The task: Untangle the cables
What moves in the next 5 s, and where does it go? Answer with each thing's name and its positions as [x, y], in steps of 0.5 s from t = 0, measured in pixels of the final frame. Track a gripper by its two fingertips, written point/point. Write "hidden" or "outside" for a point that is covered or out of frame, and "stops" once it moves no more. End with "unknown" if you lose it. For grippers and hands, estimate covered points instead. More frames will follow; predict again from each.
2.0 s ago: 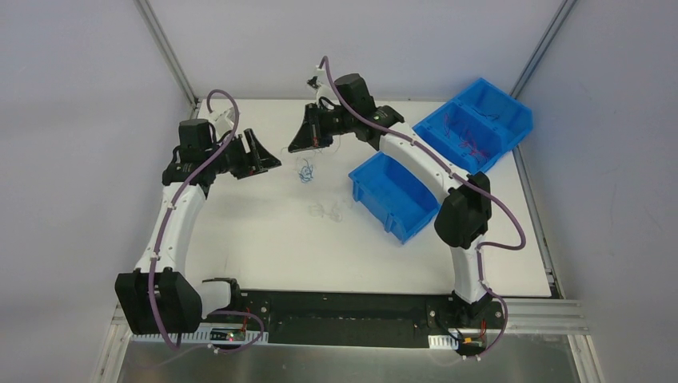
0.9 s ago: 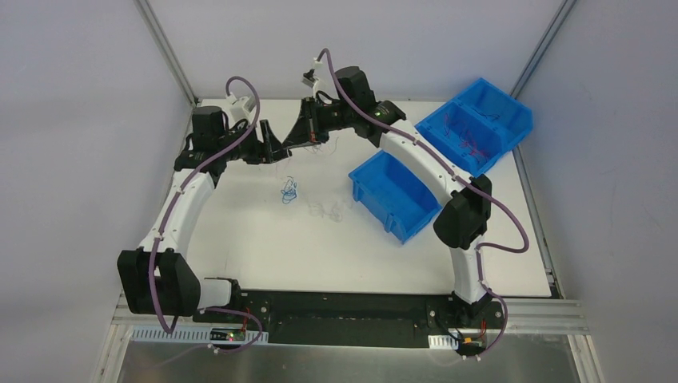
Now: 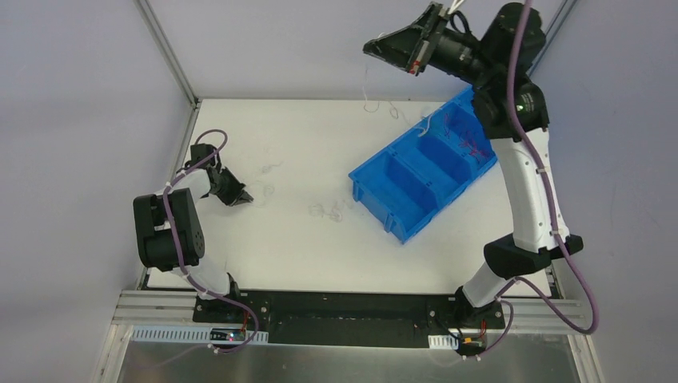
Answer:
blue cable: hidden hidden [504, 190] [504, 190] [504, 190] [505, 191] [506, 191] [499, 158] [489, 114] stops
thin white cable: [395, 109] [381, 121] [380, 140] [402, 156] [425, 171] [432, 171] stops
robot's left gripper: [250, 198]/[251, 198] [247, 173]/[261, 158] [274, 160]/[291, 148] [276, 159]/[293, 147] [276, 150]/[293, 137] [277, 148]/[294, 135] [278, 151]/[294, 138] [278, 153]/[294, 140] [278, 154]/[295, 140] [278, 159]/[295, 145] [291, 182]/[306, 172]
robot's right gripper: [365, 46]/[365, 46] [368, 53]/[368, 53] [405, 113]/[405, 113] [432, 127]/[432, 127] [427, 141]/[440, 147] [499, 161]/[513, 174] [502, 187]/[516, 198] [505, 185]/[511, 190] [489, 155]/[489, 155] [377, 173]/[380, 173] [359, 186]/[374, 185]

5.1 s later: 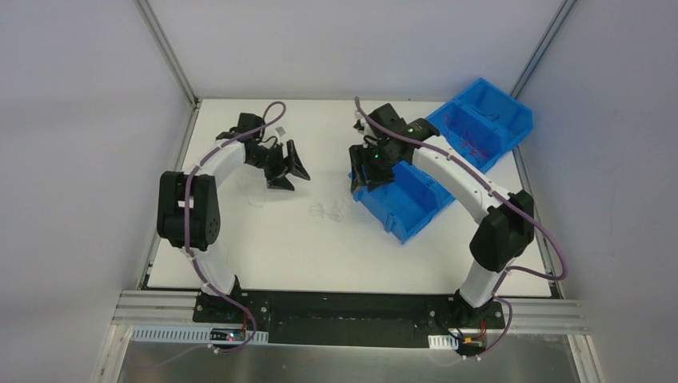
thin white cable: [328, 211] [328, 211] [328, 211] [328, 211] [334, 211] [343, 177] [407, 144] [433, 163] [426, 170] stops
thin white cable: [265, 187] [265, 187] [265, 187] [265, 187] [265, 187] [265, 187] [265, 187] [265, 187] [265, 187] [268, 197] [273, 211]
robot's left gripper: [295, 187]/[310, 177] [310, 213]/[316, 210] [294, 218]/[295, 218] [292, 219]/[293, 219] [263, 185]/[263, 185] [223, 156]/[223, 155] [253, 161]/[261, 143] [250, 178]/[262, 158] [238, 197]/[255, 177] [263, 192]/[265, 190] [273, 209]/[274, 208]
robot's right gripper: [353, 191]/[367, 189] [334, 214]/[348, 209] [325, 211]/[340, 204] [323, 211]/[336, 205] [340, 214]/[340, 214] [356, 161]/[356, 161] [439, 122]/[439, 122] [446, 149]/[450, 150] [408, 138]/[427, 143] [330, 171]/[347, 171] [288, 196]/[304, 195]

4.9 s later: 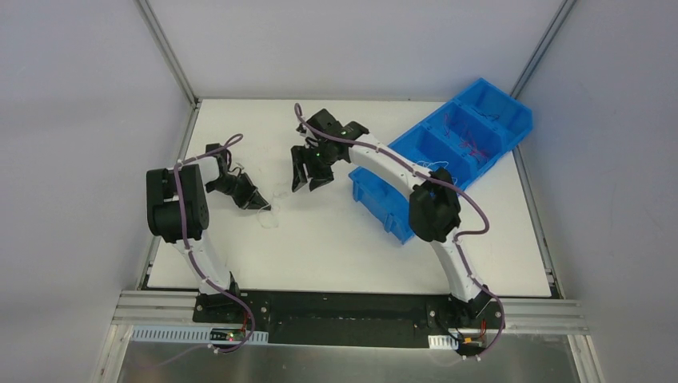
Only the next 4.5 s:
thin white cable: [272, 210] [276, 214] [279, 215] [280, 216] [283, 205] [323, 158] [376, 108] [415, 110] [427, 133] [423, 158]
robot's left gripper: [270, 207]/[271, 206] [278, 209]/[278, 209] [275, 214]/[282, 204] [270, 207]/[279, 194] [280, 203]/[281, 202] [258, 129]/[258, 128] [350, 77]/[350, 74] [340, 111]/[350, 89] [320, 128]/[332, 106] [302, 133]/[314, 111]
robot's right gripper: [294, 190]/[310, 189] [279, 216]/[292, 215] [286, 224]/[286, 224] [287, 224]/[287, 224] [295, 213]/[295, 213] [319, 135]/[319, 135] [390, 90]/[390, 90] [436, 80]/[436, 80] [436, 124]/[436, 124] [427, 133]/[443, 141]

